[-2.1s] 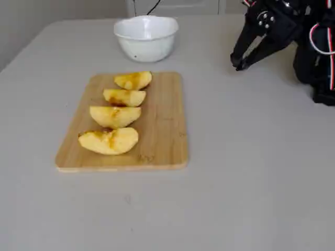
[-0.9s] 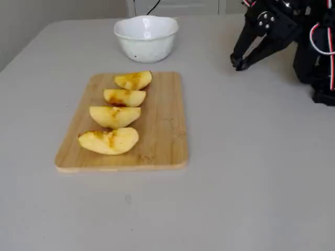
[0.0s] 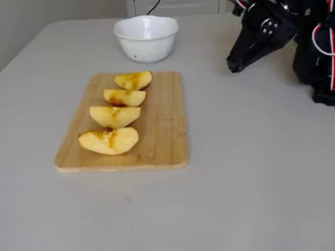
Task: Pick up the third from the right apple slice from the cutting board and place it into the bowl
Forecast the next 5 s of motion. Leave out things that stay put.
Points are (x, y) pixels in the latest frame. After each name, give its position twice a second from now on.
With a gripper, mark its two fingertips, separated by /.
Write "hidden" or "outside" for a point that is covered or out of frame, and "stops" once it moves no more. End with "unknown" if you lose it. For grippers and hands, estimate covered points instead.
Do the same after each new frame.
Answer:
apple slice: (115, 117) (115, 117) (115, 117) (115, 117) (115, 117) (115, 117) (116, 116) (121, 113) (115, 80) (101, 15) hidden
black robot gripper: (230, 68)/(234, 71) (215, 40)/(227, 43) (144, 52)/(172, 49) (104, 90)/(139, 77) (106, 115)/(138, 97) (107, 128)/(135, 106) (106, 128)/(128, 106) (109, 122)/(125, 105) (102, 87)/(121, 75) (86, 17)/(111, 14) outside

